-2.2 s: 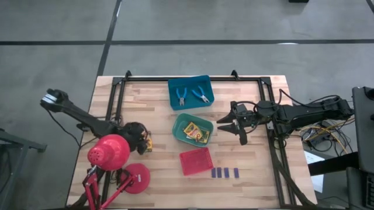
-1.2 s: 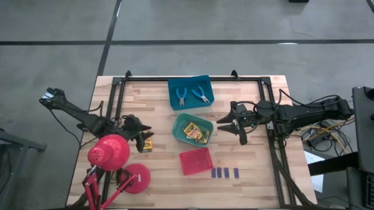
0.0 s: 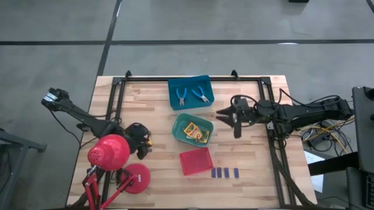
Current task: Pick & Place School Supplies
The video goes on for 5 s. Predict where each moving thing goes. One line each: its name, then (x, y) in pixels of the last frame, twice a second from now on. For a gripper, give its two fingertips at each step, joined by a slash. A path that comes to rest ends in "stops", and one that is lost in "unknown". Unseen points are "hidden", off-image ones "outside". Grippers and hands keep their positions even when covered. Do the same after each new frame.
yellow crayon box: (146, 142) (152, 147) (158, 152) (165, 160) (167, 163) (168, 164) (168, 166) (169, 170) (171, 178) (179, 184) (178, 186)
robot's left gripper: (149, 140)/(152, 146) (141, 135)/(144, 140) (149, 141)/(152, 147) (160, 155)/(162, 161) (164, 158)/(165, 164) (168, 147)/(166, 154) (167, 159)/(164, 165) (170, 172)/(166, 178) (173, 179)/(168, 184) (182, 185)/(177, 191) (181, 186)/(176, 193)
robot's right gripper: (216, 118)/(217, 114) (217, 110)/(218, 106) (217, 110)/(218, 106) (217, 114)/(219, 111) (213, 131)/(214, 128) (210, 136)/(211, 132) (207, 153)/(207, 149) (204, 163)/(203, 160) (202, 160)/(202, 157) (204, 164)/(204, 161) (206, 167)/(205, 163)

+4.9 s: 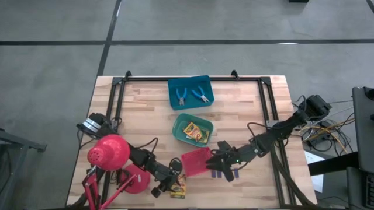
yellow crayon box: (178, 186) (178, 186) (178, 186) (178, 186) (178, 186) (178, 186) (178, 186) (179, 186) (182, 187) (186, 186) (186, 186)
robot's left gripper: (181, 187)/(176, 193) (175, 182)/(171, 189) (173, 183)/(171, 190) (173, 182)/(172, 189) (172, 183)/(171, 190) (172, 183)/(171, 190) (172, 183)/(171, 190) (170, 181)/(169, 188) (174, 184)/(173, 191) (179, 183)/(178, 190) (178, 184)/(177, 191)
robot's right gripper: (206, 167)/(205, 163) (205, 169)/(204, 165) (204, 188)/(204, 182) (192, 197)/(193, 192) (185, 192)/(185, 187) (186, 187)/(187, 182) (189, 189)/(190, 185) (186, 189)/(187, 184) (186, 189)/(187, 184) (186, 192)/(187, 187) (187, 193)/(188, 188)

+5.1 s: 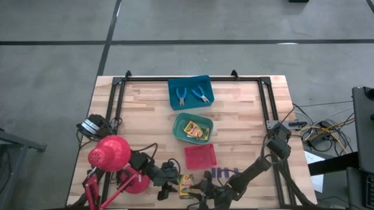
robot's left gripper: (179, 185)/(178, 192) (179, 185)/(178, 191) (178, 185)/(179, 191) (178, 185)/(179, 191) (181, 186)/(182, 191) (180, 186)/(182, 190) (180, 185)/(182, 189) (179, 184)/(181, 188) (179, 184)/(182, 188) (182, 181)/(185, 185) (184, 181)/(186, 185)

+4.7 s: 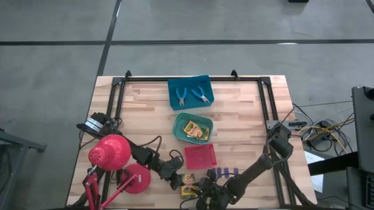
yellow crayon box: (188, 186) (189, 186) (189, 185) (189, 185) (189, 185) (189, 185) (190, 186) (191, 188) (194, 179) (195, 161) (193, 130)
robot's left gripper: (182, 180)/(185, 184) (184, 182)/(186, 186) (184, 182)/(186, 186) (184, 183)/(185, 184) (184, 183)/(185, 185) (184, 184)/(185, 185) (185, 184)/(185, 185) (186, 187)/(187, 188) (189, 187)/(189, 189) (192, 158)/(192, 159) (187, 129)/(187, 130)
robot's right gripper: (193, 191)/(195, 186) (193, 191)/(195, 186) (192, 189)/(194, 184) (192, 189)/(194, 184) (191, 190)/(192, 185) (196, 179)/(197, 174) (207, 167)/(209, 162) (212, 161)/(214, 156) (217, 155)/(220, 151) (221, 151)/(223, 146) (222, 150)/(224, 145)

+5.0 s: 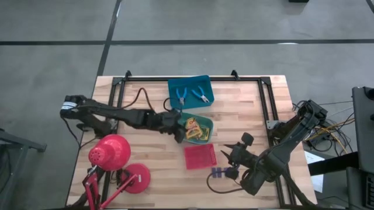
robot's left gripper: (186, 129)/(187, 129) (183, 126)/(183, 127) (186, 131)/(187, 132) (188, 127)/(188, 127) (187, 127)/(188, 128) (183, 127)/(186, 130) (187, 125)/(191, 128) (195, 122)/(197, 125) (205, 118)/(206, 125) (192, 107)/(192, 115) (171, 104)/(171, 112)

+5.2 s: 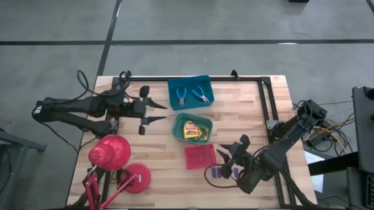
robot's left gripper: (166, 106)/(166, 114) (158, 110)/(158, 118) (155, 114)/(155, 121) stops
robot's right gripper: (217, 150)/(220, 145) (214, 145)/(217, 141) (214, 145)/(217, 142) (210, 149)/(213, 147) (209, 147)/(211, 144) (208, 144)/(209, 142) (214, 144)/(218, 142) (224, 156)/(229, 156) (234, 165)/(240, 165) (234, 170)/(240, 169) (234, 176)/(240, 176)

